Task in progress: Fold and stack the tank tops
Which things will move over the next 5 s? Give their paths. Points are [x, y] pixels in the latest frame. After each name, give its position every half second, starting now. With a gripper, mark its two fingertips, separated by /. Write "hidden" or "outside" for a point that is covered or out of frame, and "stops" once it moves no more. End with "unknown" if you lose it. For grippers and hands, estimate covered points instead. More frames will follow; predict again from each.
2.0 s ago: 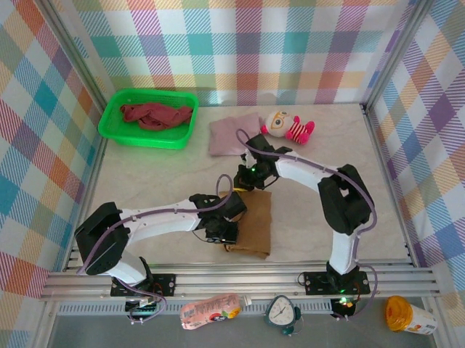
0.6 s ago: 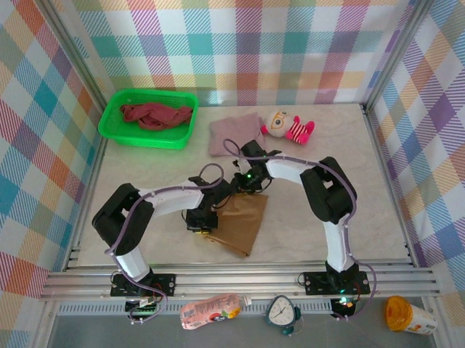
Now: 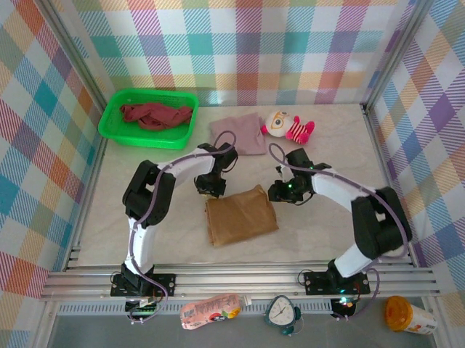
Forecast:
folded brown tank top: [241, 216] [241, 216] [243, 215] [246, 211] [241, 176] [236, 143] [236, 136] stops
robot's left gripper: [207, 195]/[212, 196] [196, 206]/[211, 205] [212, 219]/[224, 215] [221, 216]/[222, 216] [224, 168]/[226, 168] [212, 133]/[214, 133] [212, 130]/[218, 131] [196, 117]/[213, 119] [153, 115]/[170, 112] [163, 124]/[179, 119] [175, 121]/[175, 121]
robot's right gripper: [270, 199]/[276, 200] [262, 210]/[275, 208] [261, 210]/[267, 209] [262, 208]/[264, 208] [265, 174]/[266, 175] [257, 135]/[258, 136] [258, 134]/[261, 135] [261, 123]/[273, 124] [263, 135]/[280, 136] [270, 152]/[289, 153] [270, 152]/[289, 154]

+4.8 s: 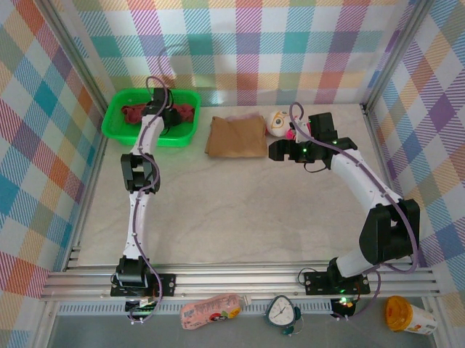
dark red tank top: [157, 115] [158, 113] [164, 92] [219, 149] [251, 205] [251, 205] [251, 204] [251, 201] [252, 168] [240, 153] [237, 191]
robot's left gripper: [171, 122]/[177, 120] [171, 113]/[171, 113] [159, 71]/[159, 71] [221, 138]/[222, 138] [258, 198]/[276, 195] [207, 193]/[223, 189] [226, 197]/[237, 194] [238, 182]/[238, 182] [220, 133]/[220, 133] [190, 125]/[190, 125] [213, 146]/[213, 146]
robot's right gripper: [270, 153]/[289, 154] [271, 149]/[289, 151] [270, 145]/[287, 148] [274, 156]/[290, 156] [294, 185]/[309, 189] [285, 195]/[296, 197] [278, 203]/[289, 206] [286, 201]/[286, 201] [298, 150]/[298, 150] [289, 146]/[289, 146] [286, 179]/[286, 179]

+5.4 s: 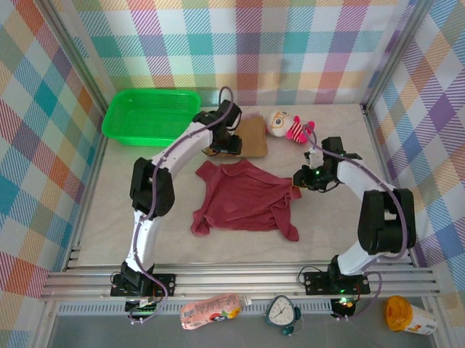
dark red tank top: [244, 199] [246, 199] [232, 199] [223, 199] [224, 200] [224, 200] [223, 201] [219, 203] [223, 203] [226, 203] [230, 177]
robot's left gripper: [226, 150]/[236, 151] [229, 200]/[240, 201] [199, 211]/[209, 212] [174, 185]/[184, 187] [195, 193]/[207, 193] [207, 216]/[218, 217] [180, 212]/[190, 214] [197, 215]/[210, 216] [211, 246]/[223, 245] [229, 250]/[238, 250] [220, 232]/[220, 232]
robot's right gripper: [293, 183]/[297, 184] [298, 186]/[309, 187] [283, 199]/[292, 200] [265, 213]/[275, 210] [276, 216]/[282, 214] [283, 202]/[284, 202] [282, 200]/[282, 200] [281, 198]/[282, 198] [289, 198]/[289, 198] [291, 198]/[291, 198] [294, 193]/[294, 193]

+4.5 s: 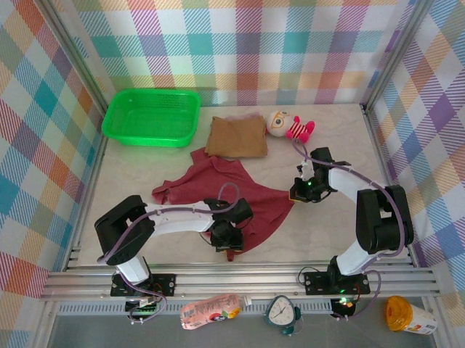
dark red tank top: [226, 203] [230, 177] [233, 152] [262, 133] [310, 128] [295, 139] [282, 170] [272, 189] [265, 193] [254, 197] [255, 204]
robot's left gripper: [229, 250]/[238, 250] [221, 233]/[221, 233] [195, 144]/[196, 144] [188, 100]/[189, 101] [251, 84]/[252, 84] [260, 107]/[261, 108] [206, 159]/[208, 162] [206, 161]/[210, 164] [220, 185]/[224, 186] [193, 181]/[196, 183] [210, 195]/[218, 196]
robot's right gripper: [291, 198]/[291, 198] [294, 193]/[294, 193] [299, 121]/[300, 121] [331, 80]/[331, 80] [369, 80]/[369, 80] [323, 162]/[323, 162] [257, 232]/[258, 232] [245, 245]/[246, 244] [252, 221]/[261, 216] [274, 208]/[286, 211] [280, 220]/[292, 225]

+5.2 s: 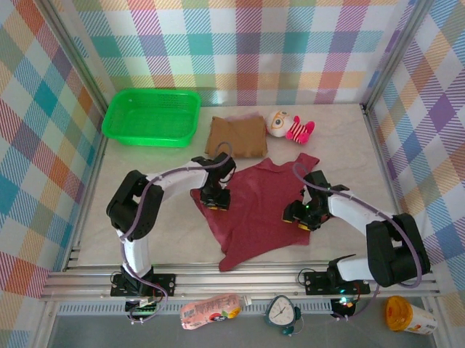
dark red tank top: [259, 207] [248, 208] [248, 209] [254, 211] stops
robot's left gripper: [217, 207]/[223, 208] [199, 204]/[205, 206] [203, 211]/[214, 212] [211, 234]/[222, 233] [202, 223]/[217, 223] [177, 193]/[189, 191] [179, 184]/[190, 184] [182, 184]/[183, 184] [184, 176]/[184, 176] [189, 182]/[190, 182] [190, 197]/[190, 197]
robot's right gripper: [285, 220]/[298, 225] [275, 208]/[288, 211] [279, 216]/[293, 220] [295, 215]/[308, 222] [296, 190]/[309, 194] [264, 172]/[271, 168] [258, 172]/[264, 166] [257, 170]/[260, 167] [259, 160]/[260, 160] [262, 161]/[263, 160] [266, 174]/[267, 172]

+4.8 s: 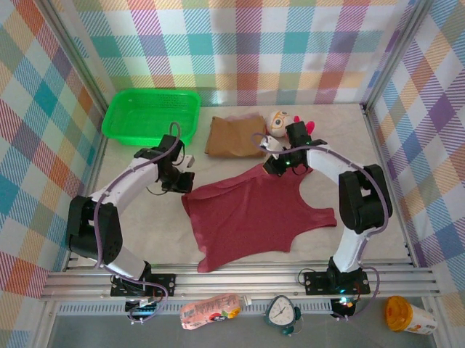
robot's left gripper: [189, 190]/[189, 190] [193, 207]/[193, 207] [192, 218]/[192, 218] [190, 220]/[196, 221] [199, 207]/[204, 207] [196, 207]/[201, 208] [192, 205]/[199, 206] [192, 206]/[200, 207] [189, 213]/[197, 214] stops
robot's right gripper: [264, 167]/[265, 165] [270, 187]/[271, 185] [274, 199]/[276, 197] [274, 195]/[278, 190] [262, 193]/[268, 189] [273, 198]/[276, 196] [284, 172]/[294, 171] [283, 167]/[292, 169] [289, 164]/[290, 164] [295, 166]/[295, 166] [301, 170]/[303, 173]

